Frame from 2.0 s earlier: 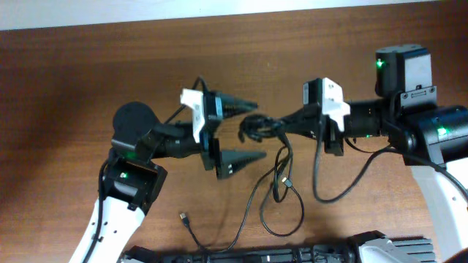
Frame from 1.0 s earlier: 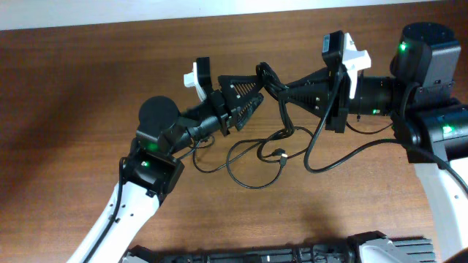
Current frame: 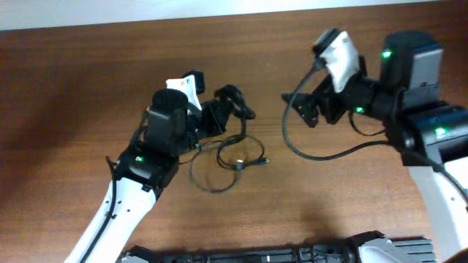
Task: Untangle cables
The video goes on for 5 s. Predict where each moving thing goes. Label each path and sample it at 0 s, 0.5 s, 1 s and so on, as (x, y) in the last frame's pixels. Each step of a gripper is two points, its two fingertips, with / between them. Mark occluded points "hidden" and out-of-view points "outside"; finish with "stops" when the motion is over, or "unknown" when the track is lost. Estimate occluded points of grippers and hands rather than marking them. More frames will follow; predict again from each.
black cable 1: (236, 115) (235, 106) (237, 104) (236, 102) (232, 98) (226, 95) (242, 100) (240, 101) (231, 92) stops
black cable 2: (227, 150) (230, 146) (231, 146) (235, 149) (234, 145) (228, 140) (239, 144) (244, 148) (232, 143) (234, 140) (236, 142)
black cable 3: (218, 137) (216, 131) (217, 132) (220, 133) (219, 131) (212, 125) (221, 130) (222, 133) (215, 128) stops
robot's left gripper: (231, 103)/(231, 103) (224, 88)/(224, 88) (229, 87)/(229, 87) (220, 85)/(220, 85) (195, 78)/(195, 78) (221, 87)/(221, 87) (230, 79)/(230, 79) (214, 81)/(214, 81) (195, 76)/(195, 76) (213, 82)/(213, 82) (219, 85)/(219, 85)
robot's right gripper: (283, 95)/(313, 61) (244, 113)/(256, 91) (249, 99)/(249, 99) (263, 114)/(263, 113) (274, 119)/(274, 119) (254, 122)/(270, 97) (249, 114)/(269, 88) (263, 95)/(263, 95) (262, 120)/(286, 92) (240, 108)/(250, 85) (245, 93)/(245, 92)

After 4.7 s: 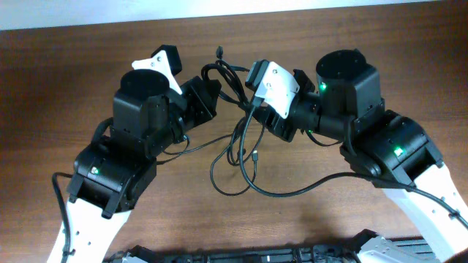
black cable 1: (233, 95) (229, 94) (230, 97) (231, 100) (246, 106) (263, 108) (268, 101) (260, 100) (253, 99) (246, 99) (242, 95)
black cable 2: (236, 140) (237, 143) (238, 152) (239, 154) (246, 155) (257, 153) (268, 140) (265, 143) (263, 145) (261, 148) (251, 137)
black cable 3: (219, 127) (218, 128) (220, 134) (222, 135) (232, 136) (243, 136) (247, 129) (243, 128) (239, 127) (235, 126) (239, 118)
robot's left gripper: (218, 84)/(218, 84) (211, 80)/(211, 80) (200, 76)/(200, 76) (206, 82)/(206, 82) (219, 89)/(219, 89) (239, 87)/(239, 87) (240, 75)/(240, 75) (228, 67)/(228, 67) (233, 76)/(233, 76) (215, 74)/(215, 74) (214, 77)/(214, 77)
robot's right gripper: (241, 105)/(250, 84) (242, 99)/(242, 98) (255, 115)/(255, 114) (257, 104)/(257, 104) (259, 95)/(259, 95) (309, 88)/(309, 88) (319, 103)/(320, 103) (292, 132)/(323, 100) (268, 111)/(271, 105) (298, 125)/(298, 125) (316, 124)/(362, 92)

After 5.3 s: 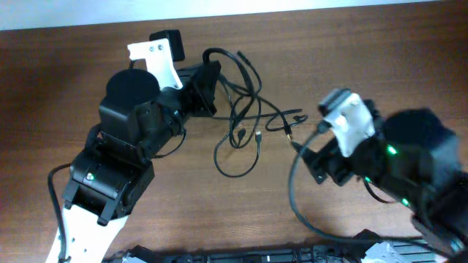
black cable 1: (240, 89) (230, 106) (223, 104) (223, 104) (223, 104) (244, 69) (286, 66) (289, 68) (289, 73) (297, 76) (306, 82)
black cable 2: (247, 128) (238, 153) (238, 153) (238, 153) (238, 153) (257, 128) (287, 150) (286, 150) (285, 150) (276, 165) (274, 176)
black cable 3: (249, 111) (224, 150) (224, 150) (224, 150) (223, 149) (251, 122) (279, 143) (279, 147) (278, 150) (268, 163) (255, 171)
robot's left gripper: (217, 63)/(217, 63) (168, 68)/(211, 58) (98, 134)/(147, 124) (98, 135)/(147, 125) (98, 135)/(147, 125) (98, 135)/(147, 125) (98, 135)/(147, 125) (200, 123)/(233, 120) (266, 124)/(290, 137) (275, 138)/(303, 152) (176, 141)/(214, 145)
robot's right gripper: (293, 143)/(329, 109) (279, 137)/(313, 104) (222, 87)/(257, 70) (202, 103)/(221, 96) (215, 97)/(215, 97) (248, 39)/(248, 39) (294, 22)/(294, 22) (294, 30)/(294, 30) (305, 43)/(305, 43) (326, 47)/(326, 46) (379, 1)/(379, 1)

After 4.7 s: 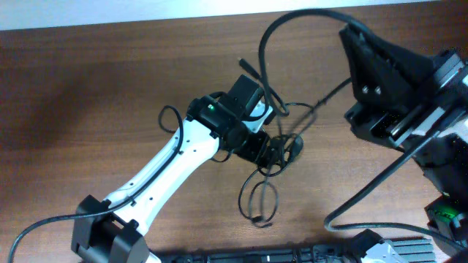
black cable 1: (300, 77) (310, 85) (320, 93) (347, 97) (395, 135) (425, 158) (430, 152) stops
black cable 2: (272, 172) (275, 178) (277, 185) (277, 186) (276, 186) (276, 186) (276, 186) (276, 186) (276, 186) (275, 184) (273, 177)
black cable 3: (265, 168) (248, 172) (232, 177) stops
robot's left gripper: (244, 147)/(277, 160) (170, 141)/(207, 142) (209, 132)/(242, 140) (210, 131)/(243, 138) (211, 128)/(244, 134) (212, 125)/(246, 131) (212, 125)/(246, 130) (203, 122)/(238, 126) (156, 111)/(200, 112) (150, 112)/(194, 112) (150, 112)/(194, 112)
robot's right gripper: (347, 27)/(347, 27) outside outside outside outside outside outside (413, 91)/(433, 102) (329, 124)/(355, 125) (304, 174)/(331, 177) (303, 187)/(303, 187)

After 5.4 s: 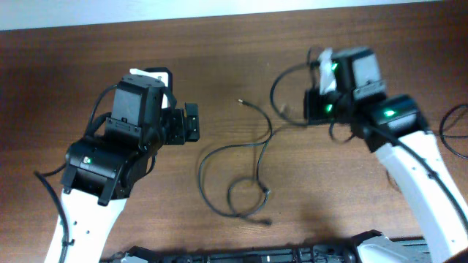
black cable 2: (272, 153) (303, 123) (334, 93) (366, 71) (407, 76) (402, 71) (419, 76) (429, 70) (403, 57) (385, 67) (433, 97)
black cable 3: (235, 162) (258, 136) (280, 110) (298, 89) (328, 93) (327, 95) (337, 94) (345, 92) (338, 89) (331, 88) (331, 88)
robot's left gripper: (149, 113)/(194, 112) (150, 112)/(194, 112) (152, 112)/(197, 112) (152, 115)/(197, 114) (152, 116)/(197, 115) (159, 120)/(203, 120) (159, 120)/(203, 121) (192, 109)/(229, 120) (243, 98)/(267, 121) (251, 115)/(266, 144) (251, 115)/(266, 144)
robot's right gripper: (311, 87)/(311, 87) (372, 1)/(372, 1) outside (432, 3)/(432, 3) outside outside outside outside outside outside outside

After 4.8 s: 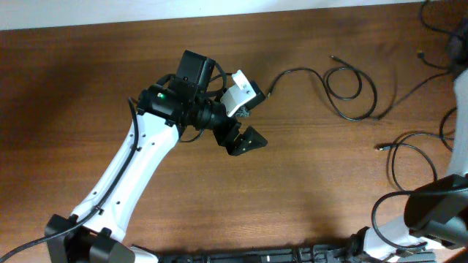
black cable 2: (431, 80) (434, 123) (435, 131) stops
black cable 3: (331, 88) (331, 88) (331, 88) (357, 84) (422, 73) (438, 67) (430, 67) stops
robot's left gripper: (251, 115)/(266, 144) (251, 115)/(266, 144) (215, 97)/(248, 108) stops
robot's right gripper: outside (462, 60)/outside (346, 85)/(372, 83) (326, 114)/(339, 111) (455, 17)/(455, 17) (424, 42)/(460, 54) (294, 106)/(332, 97) (291, 93)/(330, 79) (311, 127)/(347, 115) (329, 144)/(367, 138) (331, 143)/(370, 137)

